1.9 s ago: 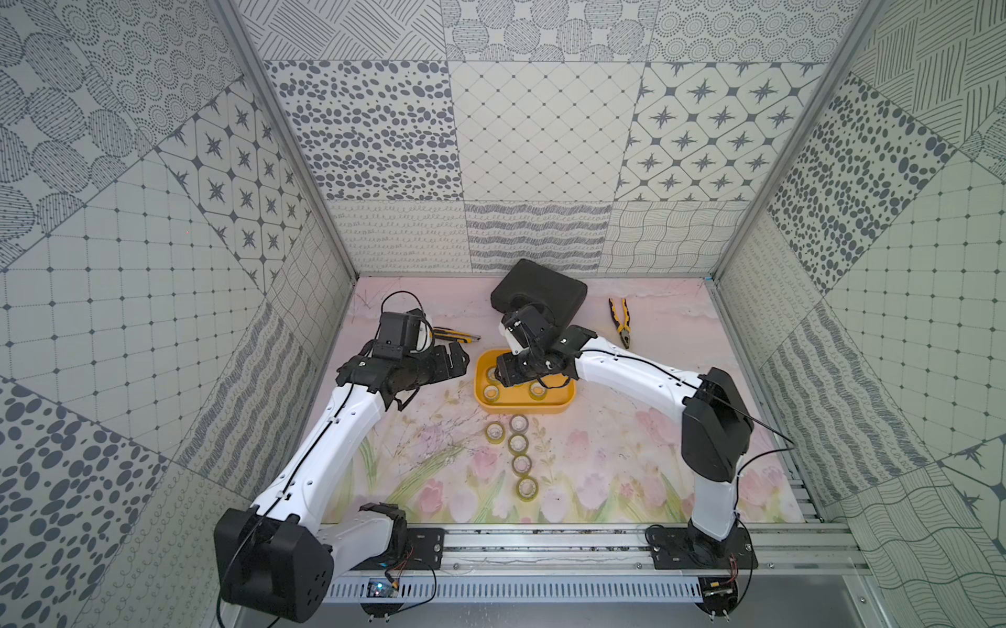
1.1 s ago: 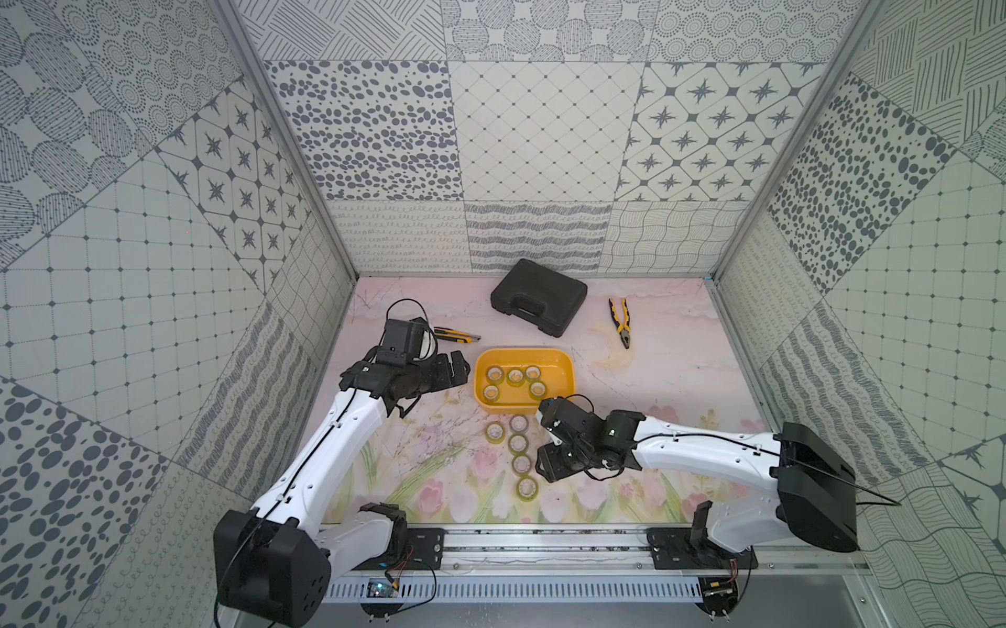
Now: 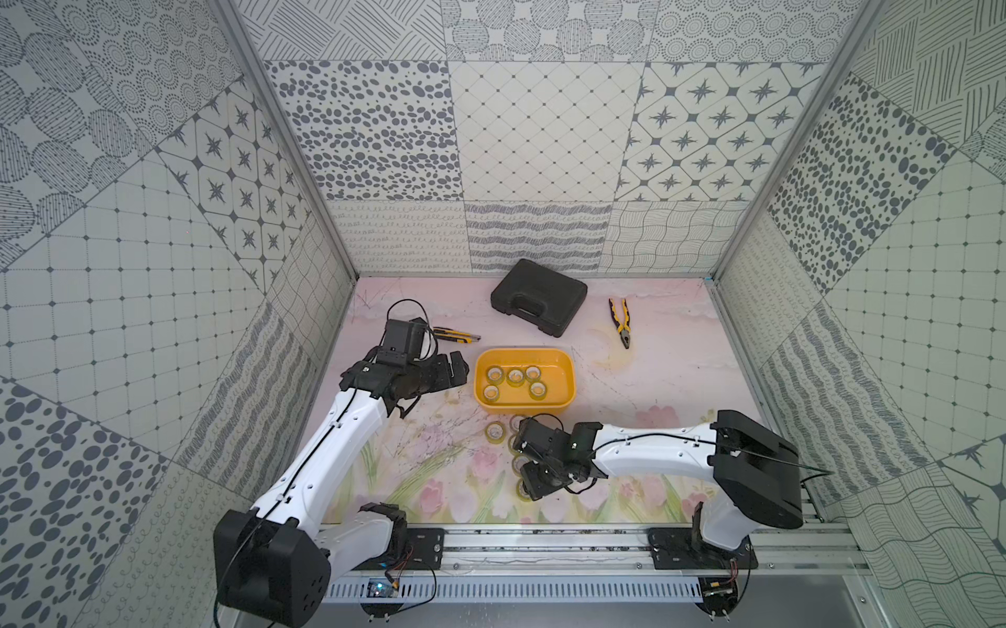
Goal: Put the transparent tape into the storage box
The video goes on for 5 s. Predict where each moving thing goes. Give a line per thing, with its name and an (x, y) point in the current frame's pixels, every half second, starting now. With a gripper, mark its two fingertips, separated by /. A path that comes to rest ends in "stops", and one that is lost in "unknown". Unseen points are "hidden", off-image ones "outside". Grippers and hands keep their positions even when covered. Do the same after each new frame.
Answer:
transparent tape roll: (527, 488) (528, 488) (545, 438) (544, 392) (547, 372) (549, 371) (552, 372) hidden (552, 372) stops
right gripper: (531, 499)/(523, 484) (533, 499)/(525, 485) (555, 452)/(547, 435) (548, 403)/(541, 387) (547, 380)/(541, 365) (549, 376)/(543, 360) (550, 371)/(544, 353) (542, 436)/(531, 419) (528, 468)/(519, 452) (529, 475)/(521, 459) (534, 475)/(527, 460)

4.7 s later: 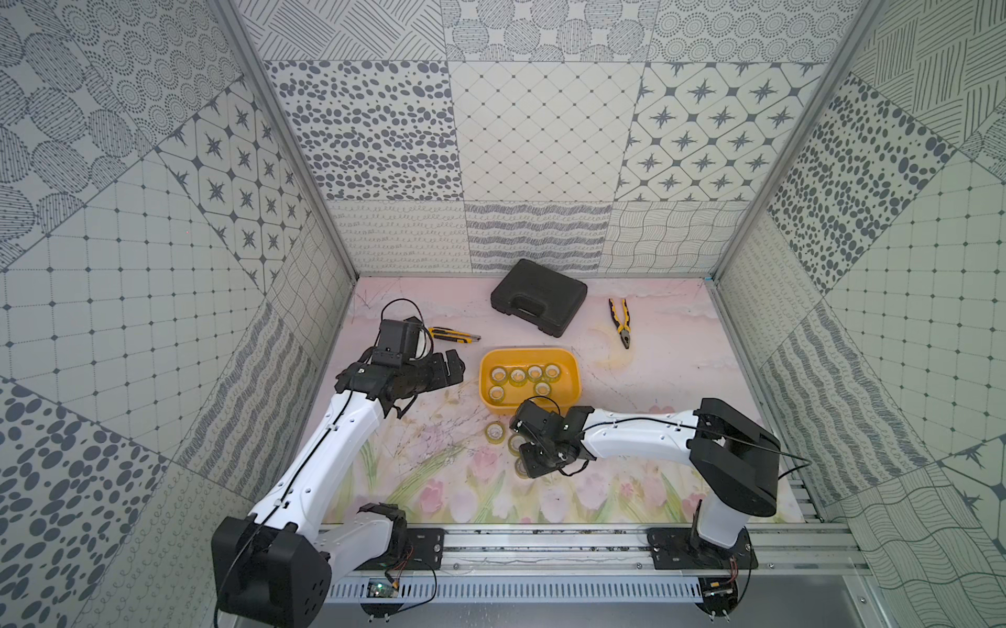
transparent tape roll: (523, 466) (533, 463) (535, 404) (516, 386) (508, 390) (506, 392) (505, 393) (507, 394) (517, 396) (527, 399) (527, 401)
right gripper: (530, 477)/(522, 462) (538, 474)/(530, 458) (542, 415)/(535, 400) (521, 393)/(515, 379) (509, 396)/(503, 382) (505, 396)/(499, 381) (502, 394)/(496, 379) (503, 395)/(496, 379) (515, 393)/(508, 377) (526, 390)/(520, 374) (514, 402)/(508, 387)

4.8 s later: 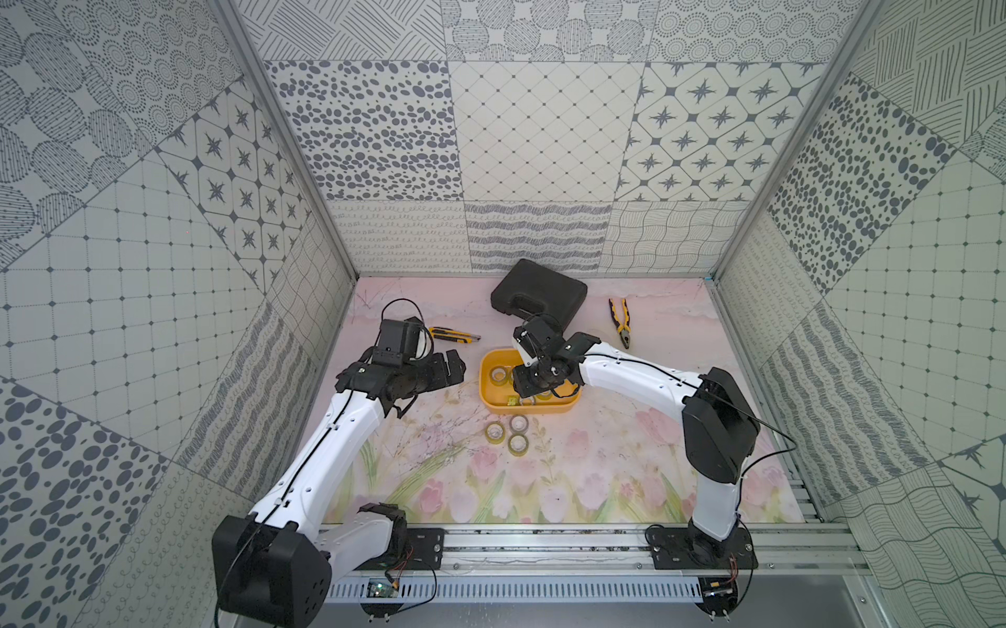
transparent tape roll: (517, 444) (516, 451) (516, 451) (516, 451) (516, 451) (516, 451) (516, 451) (522, 451) (533, 422) (531, 379) (531, 372)
right gripper: (520, 397)/(514, 382) (505, 408)/(498, 394) (507, 400)/(501, 385) (523, 416)/(514, 401) (543, 438)/(530, 422) (531, 454)/(521, 439) (522, 458)/(514, 443) (527, 461)/(519, 445) (538, 434)/(531, 417) (534, 387)/(528, 371) (531, 378)/(525, 363)

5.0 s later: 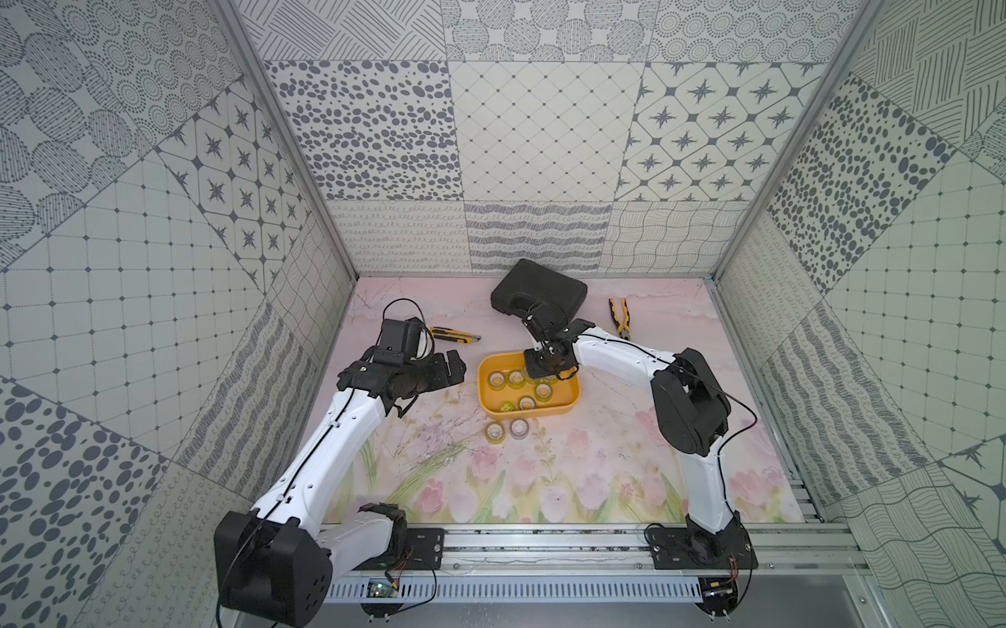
transparent tape roll: (519, 427) (519, 427) (519, 427) (519, 427) (519, 427) (519, 430) (528, 436) (536, 439) (538, 424) (513, 378) (506, 372)
right gripper: (531, 378)/(525, 363) (534, 377)/(530, 361) (549, 399)/(538, 381) (535, 444)/(526, 427) (529, 446)/(522, 429) (525, 443)/(519, 427) (534, 450)/(529, 432) (541, 451)/(535, 433) (543, 435)/(537, 418) (517, 388)/(511, 372) (508, 379)/(502, 364)

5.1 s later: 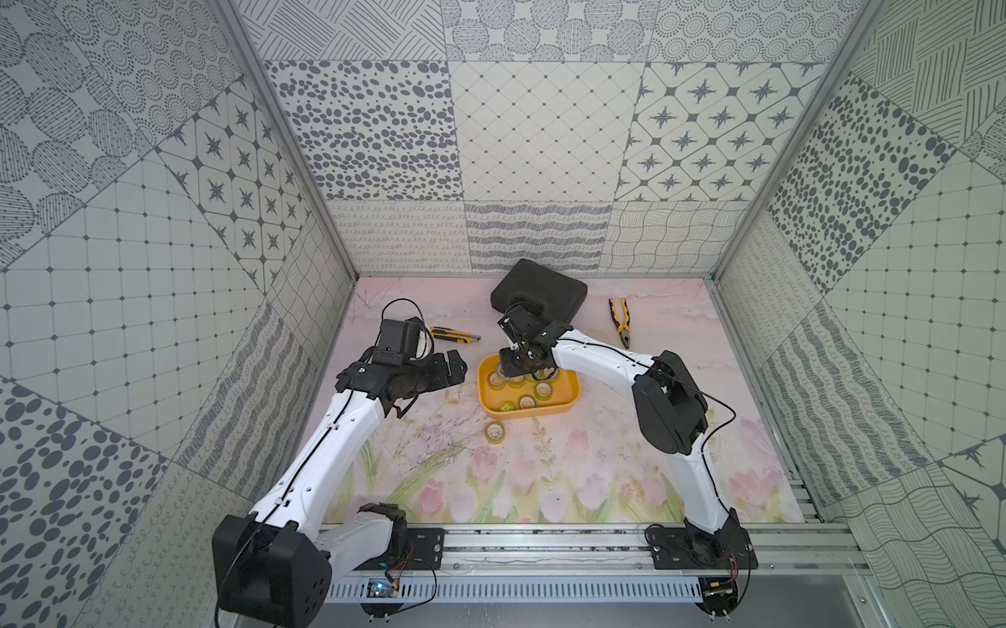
transparent tape roll: (494, 432) (494, 432) (494, 432) (494, 432) (494, 433) (499, 424) (519, 386) stops
left gripper: (465, 375)/(459, 355) (465, 375)/(459, 355) (464, 375)/(457, 355) (464, 374)/(457, 355) (464, 374)/(457, 355) (464, 374)/(457, 355) (462, 376)/(456, 356) (458, 386)/(453, 366) (451, 400)/(448, 380) (445, 405)/(444, 388) (443, 392)/(441, 374)
right gripper: (506, 377)/(500, 363) (513, 390)/(506, 374) (527, 425)/(519, 408) (509, 441)/(501, 425) (500, 445)/(493, 428) (509, 438)/(501, 419) (526, 395)/(519, 379) (538, 394)/(532, 376) (578, 389)/(573, 367) (628, 389)/(626, 367) (639, 381)/(643, 358)

